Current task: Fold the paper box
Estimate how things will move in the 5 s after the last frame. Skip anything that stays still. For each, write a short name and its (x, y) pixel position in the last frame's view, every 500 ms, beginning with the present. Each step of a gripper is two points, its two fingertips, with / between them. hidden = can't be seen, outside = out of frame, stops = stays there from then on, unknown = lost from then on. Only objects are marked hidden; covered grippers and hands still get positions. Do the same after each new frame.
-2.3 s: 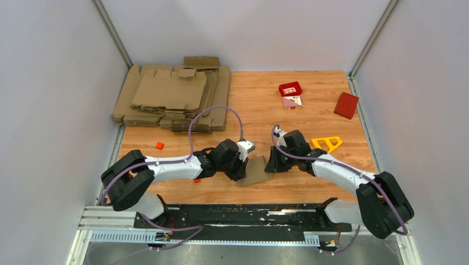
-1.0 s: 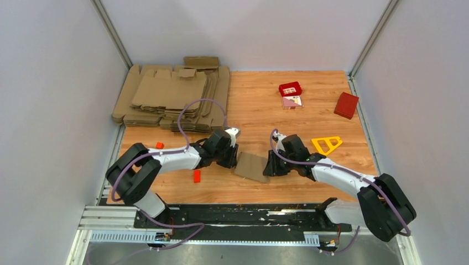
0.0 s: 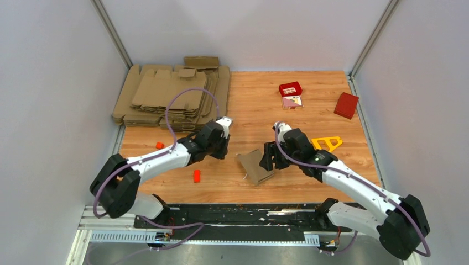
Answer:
robot's left gripper: (224, 151)/(227, 152) (235, 174)/(235, 174) (244, 173)/(244, 173) (249, 174)/(249, 174) (250, 171)/(250, 171) (257, 164)/(257, 164) (260, 164)/(260, 164) stops
robot's right gripper: (261, 163)/(272, 160) (259, 163)/(267, 162) (258, 165)/(264, 164) (261, 164)/(265, 164) (259, 162)/(263, 163) (261, 168)/(264, 168) (264, 164)/(268, 164) (261, 162)/(267, 162) (258, 170)/(267, 168) (256, 175)/(268, 170) (262, 173)/(267, 171)

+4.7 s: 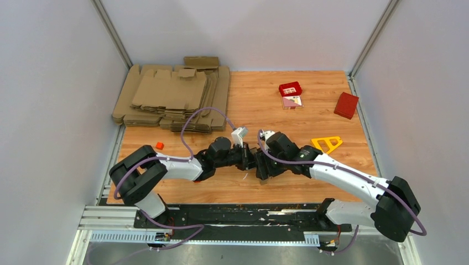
small brown cardboard box: (259, 165) (256, 167) (254, 170) (253, 171) (255, 171) (256, 172) (257, 173) (253, 178) stops
robot's left gripper: (263, 164)/(263, 164) (260, 161)/(261, 162) (230, 141)/(241, 147) (234, 158)/(240, 163) (243, 170)/(245, 171) (248, 170)/(250, 172) (239, 156)/(244, 162) (231, 153)/(239, 162) (236, 162)/(239, 164) stops
robot's right gripper: (257, 176)/(268, 171) (263, 173)/(268, 171) (260, 178)/(264, 175) (257, 181)/(262, 178) (251, 179)/(264, 171) (255, 176)/(262, 171) (259, 176)/(263, 173) (254, 185)/(257, 182) stops

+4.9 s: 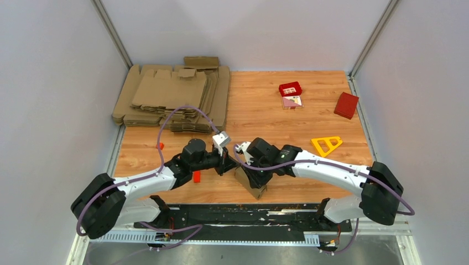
robot's right gripper: (253, 185)/(256, 182) (251, 183)/(257, 177) (248, 182)/(257, 174) (248, 179)/(253, 175) (248, 177)/(252, 174) (248, 177)/(254, 172) (246, 180)/(254, 173) (249, 179)/(252, 176) (247, 179)/(251, 176) stops

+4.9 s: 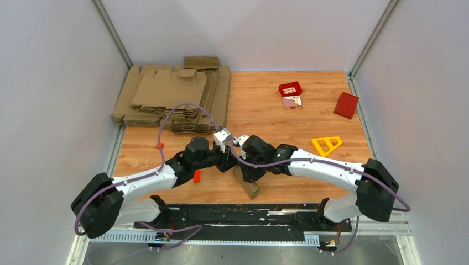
robot's left gripper: (239, 160)/(240, 161) (239, 160)/(239, 160) (238, 160)/(238, 160) (237, 160)/(237, 160) (236, 161)/(236, 161) (236, 162)/(236, 162) (236, 163)/(236, 163) (236, 164)/(236, 164) (233, 166)/(235, 168) (229, 157)/(239, 162) (232, 160)/(240, 163)
robot's right gripper: (245, 179)/(248, 176) (245, 179)/(248, 176) (245, 179)/(249, 176) (246, 180)/(253, 175) (248, 179)/(252, 176) (247, 180)/(255, 173) (245, 176)/(256, 168) (245, 180)/(256, 172) (249, 181)/(253, 177) stops

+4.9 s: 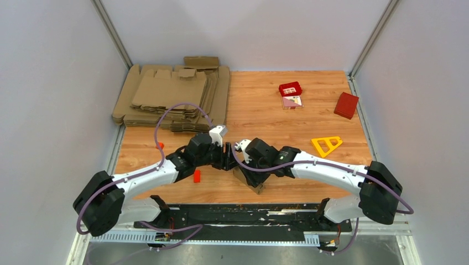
robot's left gripper: (231, 160)/(240, 163) (232, 161)/(240, 163) (231, 161)/(240, 164) (235, 153)/(245, 159) (248, 160)/(253, 167) (245, 166)/(250, 173) (240, 167)/(246, 178) (238, 169)/(244, 179) (239, 171)/(244, 179) stops
robot's right gripper: (249, 183)/(255, 177) (248, 183)/(257, 175) (250, 184)/(260, 174) (251, 190)/(267, 176) (259, 191)/(276, 180) (262, 184)/(279, 175) (262, 182)/(280, 173) (262, 179)/(279, 171) (263, 176)/(271, 171) (266, 174)/(273, 171) (271, 161)/(278, 157)

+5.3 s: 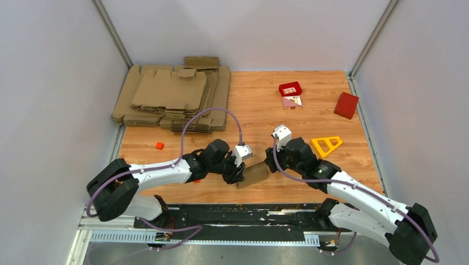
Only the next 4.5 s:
robot's right gripper: (266, 160)/(276, 154) (267, 162)/(275, 157) (266, 163)/(270, 160) (267, 163)/(268, 163) (267, 165)/(268, 164) (267, 164)/(268, 163) (267, 163)/(268, 163) (269, 163)/(269, 162) (268, 166)/(271, 164) (264, 155)/(272, 151)

